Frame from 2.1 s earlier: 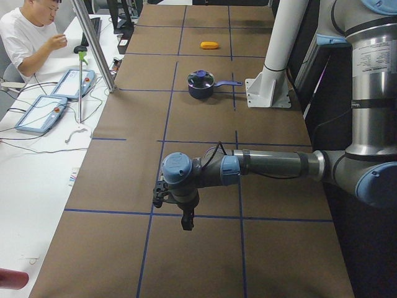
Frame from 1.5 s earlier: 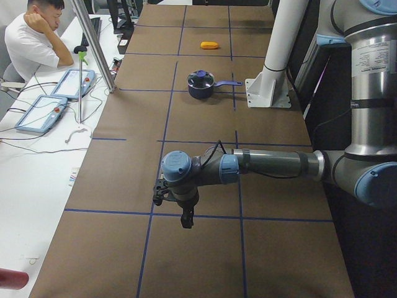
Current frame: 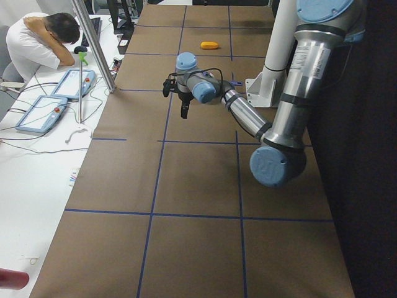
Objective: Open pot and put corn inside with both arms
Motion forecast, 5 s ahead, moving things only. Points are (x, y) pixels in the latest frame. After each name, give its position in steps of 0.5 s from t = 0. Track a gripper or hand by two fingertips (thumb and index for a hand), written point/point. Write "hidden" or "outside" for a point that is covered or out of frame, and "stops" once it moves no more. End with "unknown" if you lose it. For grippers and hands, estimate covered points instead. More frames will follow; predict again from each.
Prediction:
glass lid with blue knob: hidden hidden (201, 79) (201, 79) (201, 79) (201, 79) (201, 81) (200, 84) (199, 103) (199, 117) (201, 125)
left gripper: (184, 119)/(185, 115) (192, 95)/(192, 92) (198, 72)/(199, 70) (198, 76)/(199, 74) (201, 78)/(201, 76) (203, 77)/(203, 75) (202, 79)/(202, 77) (201, 83)/(201, 80) (199, 103)/(199, 100) (198, 119)/(199, 116) (200, 127)/(201, 123)
person's hand: (29, 22)/(24, 19) (28, 27)/(22, 24) (26, 32)/(20, 29) stops

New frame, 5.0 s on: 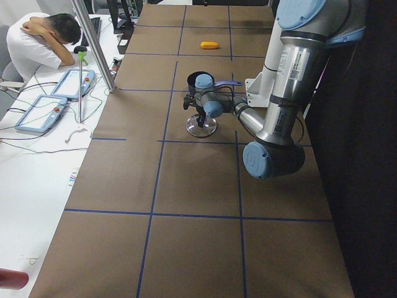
yellow corn cob: (209, 45) (209, 45) (209, 45) (209, 45) (209, 45) (209, 45) (209, 45) (208, 46) (205, 48) (203, 55) (202, 69)
left gripper: (200, 127)/(201, 124) (184, 150)/(186, 147) (168, 173)/(171, 170) (165, 193)/(168, 190) (175, 211)/(177, 207) (185, 228)/(186, 224) (188, 234)/(189, 229) stops
right gripper: (205, 6)/(205, 4) (205, 6)/(205, 4) (204, 6)/(204, 4) (204, 12)/(204, 10) (204, 24)/(204, 22) (204, 36)/(204, 34) (208, 44)/(208, 41) (210, 49)/(210, 46) (206, 51)/(206, 48) (203, 58)/(204, 55) (202, 73)/(202, 70)
person's hand: (27, 31)/(20, 28) (26, 31)/(20, 28) (26, 31)/(20, 28) (26, 31)/(20, 28) (26, 31)/(20, 28) (27, 31)/(20, 28) (28, 33)/(23, 28) (30, 34)/(27, 27) (33, 34)/(33, 28) (37, 31)/(39, 26) (40, 26)/(45, 22)

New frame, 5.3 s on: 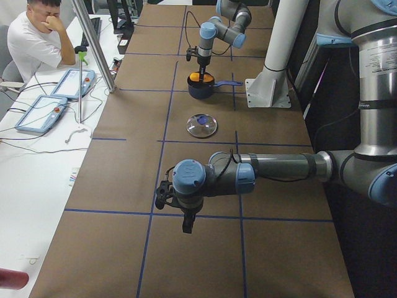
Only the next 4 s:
yellow corn cob: (201, 78) (200, 82) (199, 85) stops
right gripper: (201, 82)/(202, 79) (192, 71)/(193, 69) (184, 61)/(184, 58) (187, 38)/(188, 36) (194, 12)/(194, 10) outside outside outside outside

